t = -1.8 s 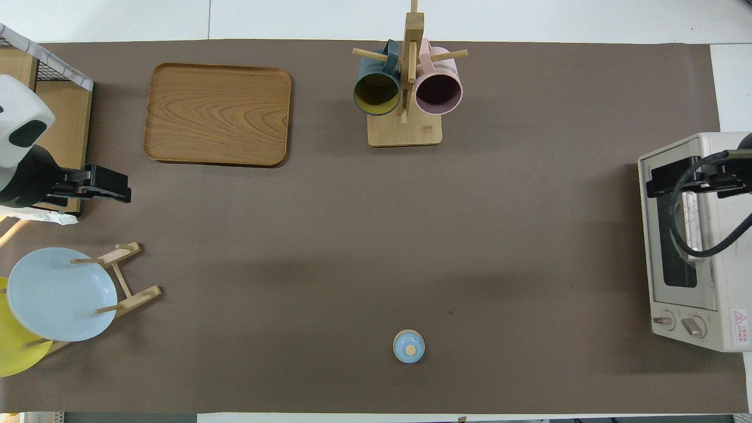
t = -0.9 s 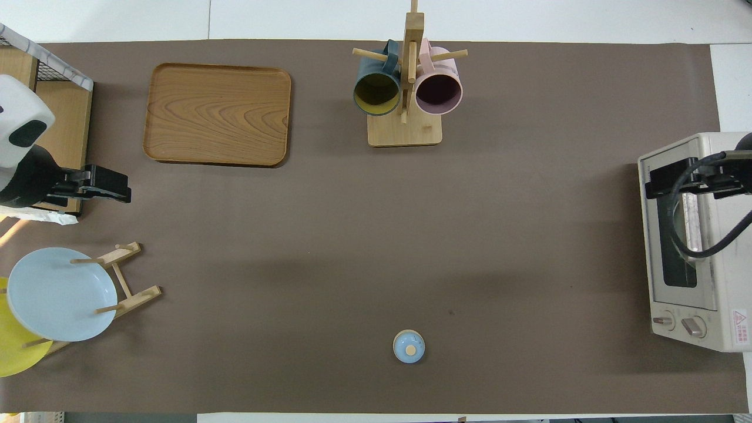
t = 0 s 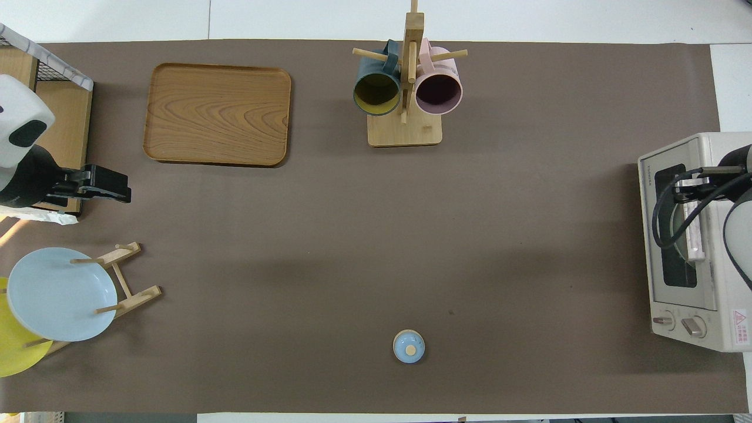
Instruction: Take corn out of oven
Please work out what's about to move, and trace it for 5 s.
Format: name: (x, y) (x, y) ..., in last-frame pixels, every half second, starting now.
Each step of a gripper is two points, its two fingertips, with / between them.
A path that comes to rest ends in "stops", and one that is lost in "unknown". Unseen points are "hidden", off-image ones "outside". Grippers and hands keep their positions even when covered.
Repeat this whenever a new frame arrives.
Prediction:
oven door with glass window: (678, 223) (678, 223) (678, 223) (678, 223) (673, 224) (660, 224) (645, 225) (628, 227) (614, 230) stops
robot's right gripper: (681, 195)/(681, 195) (694, 206)/(694, 206) (693, 215)/(692, 215) (696, 222)/(695, 222) (690, 222)/(689, 222) (650, 216)/(650, 216) (626, 217)/(626, 217) (594, 212)/(594, 212) (572, 214)/(572, 214) (574, 219)/(574, 219) (622, 222)/(592, 223)

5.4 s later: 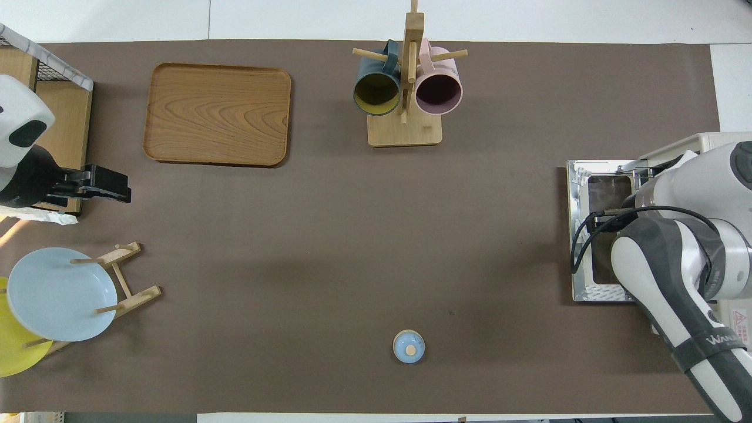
pale green plate: hidden (653, 224) (643, 222) hidden (424, 228) (419, 230) stops
yellow corn cob: hidden (652, 223) (643, 221) hidden (431, 228) (422, 230) (415, 231) stops
robot's left gripper: (123, 193)/(63, 198) (123, 193)/(63, 198) (123, 193)/(63, 198) (123, 193)/(63, 198) (123, 193)/(63, 198) (123, 193)/(63, 198) (123, 193)/(63, 198) (123, 193)/(63, 198) (155, 198)/(95, 198) (266, 214)/(210, 211) (372, 226)/(322, 225)
robot's right gripper: (622, 227)/(593, 228) (624, 234)/(612, 235) (587, 232)/(586, 233) (516, 218)/(514, 219) (410, 225)/(409, 225) (377, 229)/(376, 229) (376, 217)/(359, 214) (462, 185)/(445, 184) (513, 205)/(510, 205) (541, 215)/(540, 215) (556, 220)/(556, 220)

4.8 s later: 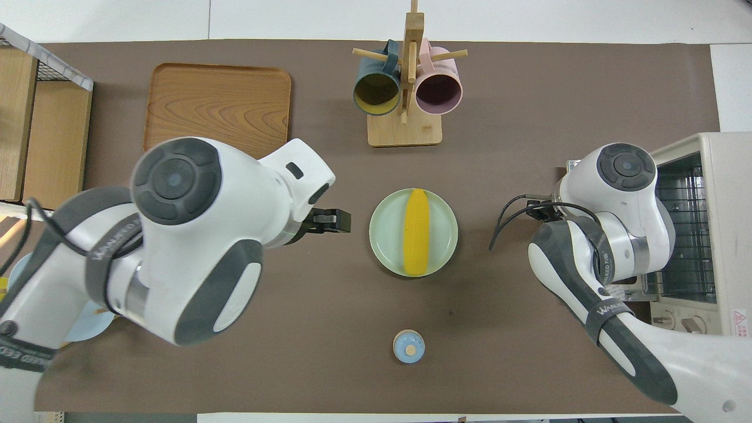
oven door with glass window: (610, 230) (610, 230) (613, 229) (647, 226) (675, 223) stops
yellow corn cob: (415, 231) (415, 231) (415, 231) (415, 231) (411, 226) (402, 212) (329, 173) (240, 128) (215, 102) stops
robot's left gripper: (333, 222)/(280, 221) (412, 234)/(365, 233) (438, 235)/(395, 234) (440, 239)/(398, 237) (435, 242)/(399, 240) (422, 230)/(398, 230) (349, 183)/(323, 185) (237, 134)/(212, 137) (221, 108)/(198, 111) (231, 105)/(209, 108) (235, 103)/(201, 108)
robot's right gripper: (549, 219)/(549, 219) (561, 222)/(561, 222) (572, 222)/(571, 222) (630, 217)/(630, 218) (691, 217)/(690, 217) (701, 233)/(700, 233) (682, 217)/(659, 221) (688, 201)/(629, 210) (696, 198)/(635, 208) (689, 195)/(626, 204) (692, 190)/(628, 201)

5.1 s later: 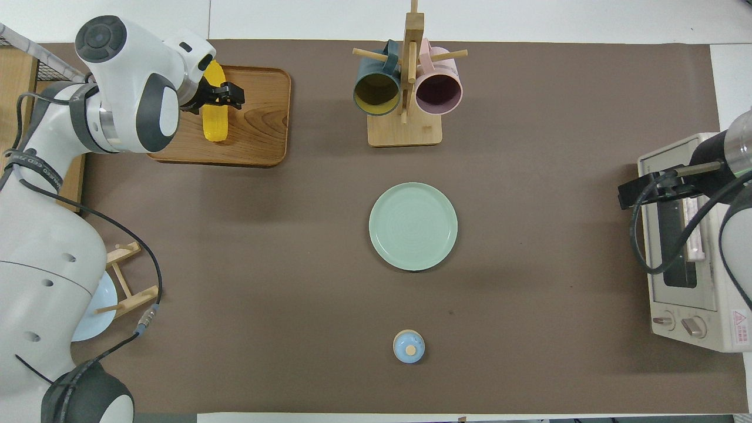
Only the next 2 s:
robot's left gripper: (235, 101)/(196, 107) (195, 96)/(148, 103) (146, 121)/(90, 130) (127, 192)/(68, 201) (121, 188)/(61, 196)

